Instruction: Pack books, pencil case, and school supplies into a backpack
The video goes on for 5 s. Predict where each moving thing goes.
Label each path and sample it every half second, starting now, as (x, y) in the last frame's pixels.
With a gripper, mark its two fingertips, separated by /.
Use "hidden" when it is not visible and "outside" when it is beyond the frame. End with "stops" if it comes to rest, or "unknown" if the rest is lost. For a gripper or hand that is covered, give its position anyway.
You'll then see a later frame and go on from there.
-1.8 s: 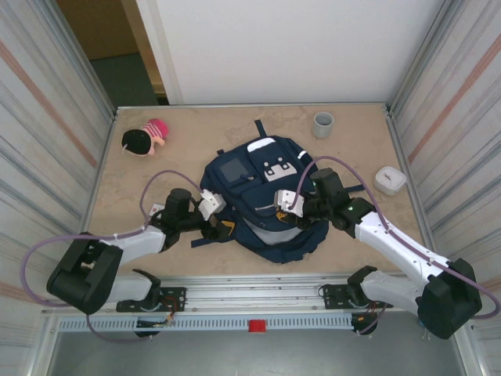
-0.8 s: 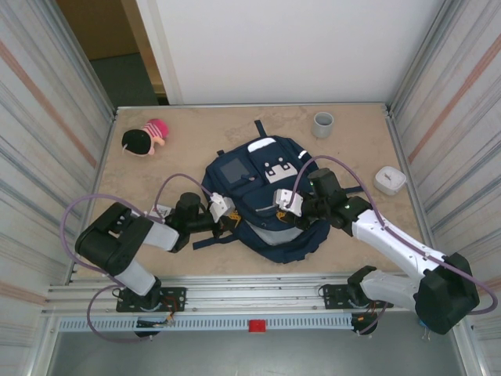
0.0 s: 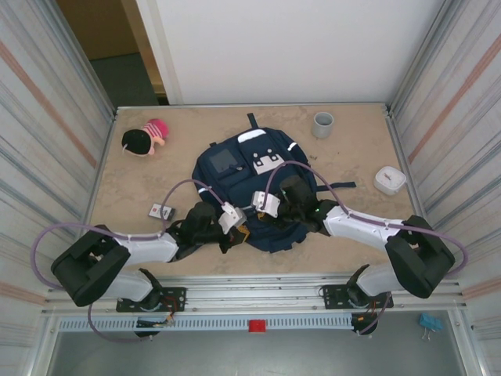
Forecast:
robot's left gripper: (249, 233)/(250, 233) (246, 230)/(246, 231) (247, 226)/(247, 226) (246, 226)/(246, 226) (255, 231)/(256, 231) (255, 221)/(264, 243) (233, 195)/(241, 220) (252, 206)/(252, 209) (255, 207)/(255, 209) (257, 206)/(258, 207) (261, 207)/(262, 208)
robot's right gripper: (260, 210)/(261, 207) (271, 201)/(285, 197) (278, 212)/(290, 223) (280, 201)/(286, 209) (280, 200)/(281, 202) (284, 191)/(286, 192) (285, 190)/(287, 190) (288, 186)/(290, 187) (294, 182)/(303, 183) (284, 210)/(296, 207) (264, 214)/(277, 211)

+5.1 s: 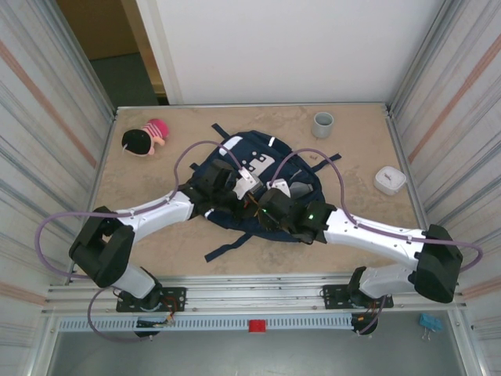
robot's left gripper: (261, 207)/(262, 208) (262, 204)/(263, 206) (263, 203)/(264, 204) (261, 203)/(262, 205) (259, 207)/(259, 208) (256, 211)/(256, 213) (255, 210)/(256, 212) (252, 203)/(254, 208) (213, 194)/(232, 202) (204, 207)/(222, 202) (208, 172)/(223, 164)
robot's right gripper: (265, 210)/(278, 207) (272, 201)/(280, 200) (274, 199)/(280, 199) (278, 204)/(279, 204) (283, 209)/(284, 209) (285, 213)/(288, 213) (285, 213)/(286, 213) (291, 209)/(291, 209) (282, 224)/(283, 223) (266, 233)/(267, 232) (236, 224)/(237, 224)

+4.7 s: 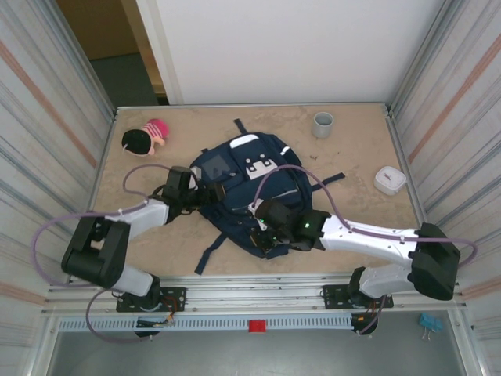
robot's left gripper: (205, 198)/(222, 191) (202, 179)/(216, 170) (216, 216)/(225, 206) (217, 205)/(218, 204) (199, 206)/(203, 202) (210, 187)/(224, 199) (251, 199)/(256, 217) (248, 202)/(249, 204) (246, 195)/(251, 214) (261, 208)/(261, 208) (253, 210)/(253, 210)
robot's right gripper: (255, 234)/(255, 233) (233, 223)/(233, 223) (230, 224)/(231, 224) (243, 222)/(244, 221) (274, 219)/(275, 218) (272, 216)/(272, 215) (269, 215)/(270, 215) (290, 201)/(291, 201) (285, 204)/(286, 203) (285, 210)/(285, 210) (298, 202)/(299, 202)

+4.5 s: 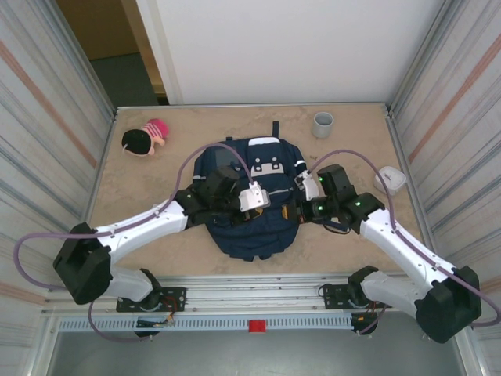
robot's left gripper: (261, 207)/(261, 208) (253, 210)/(253, 210) (247, 214)/(247, 214) (238, 196)/(246, 219) (237, 202)/(243, 225) (241, 207)/(244, 231) (240, 215)/(241, 225) (231, 210)/(231, 211) stops
robot's right gripper: (285, 210)/(286, 210) (298, 202)/(299, 202) (292, 196)/(293, 196) (300, 178)/(311, 181) (291, 209)/(302, 210) (287, 209)/(298, 210) (285, 209)/(296, 209) (286, 191)/(296, 192) (273, 181)/(282, 179) (270, 192)/(275, 189) (273, 198)/(277, 195)

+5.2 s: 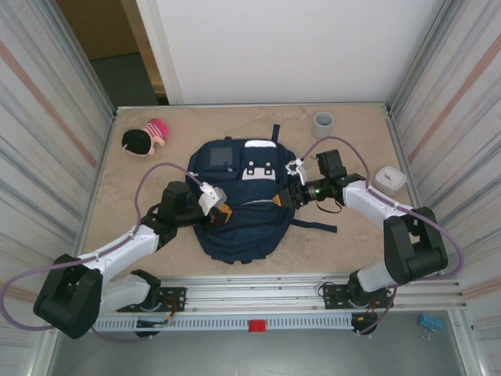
robot's right gripper: (274, 198)/(279, 196) (273, 199)/(280, 197) (275, 199)/(277, 198) (274, 200)/(282, 200) (273, 202)/(283, 192) (281, 209)/(287, 193) (281, 204)/(284, 190) (280, 200)/(281, 186) (275, 197)/(276, 192) (279, 196)/(279, 195) (277, 201)/(277, 201)

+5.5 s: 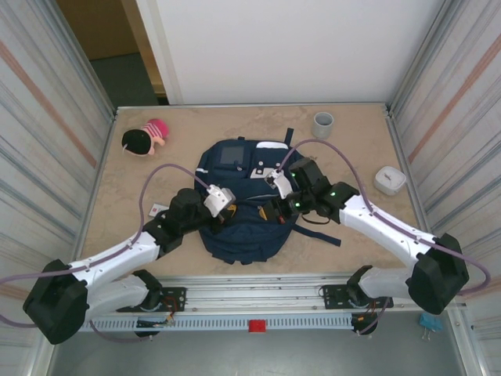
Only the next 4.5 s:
robot's left gripper: (235, 205)/(235, 205) (236, 205)/(236, 205) (236, 205)/(236, 206) (235, 206)/(236, 206) (235, 206)/(238, 210) (230, 207)/(241, 214) (233, 218)/(247, 222) (245, 216)/(255, 219) (249, 213)/(253, 214) (223, 216)/(223, 216)
robot's right gripper: (261, 210)/(261, 210) (259, 207)/(267, 205) (273, 195)/(281, 199) (269, 190)/(278, 199) (270, 190)/(273, 195) (269, 192)/(270, 194) (266, 193)/(267, 194) (264, 191)/(265, 193) (265, 192)/(266, 194) (283, 189)/(284, 191)

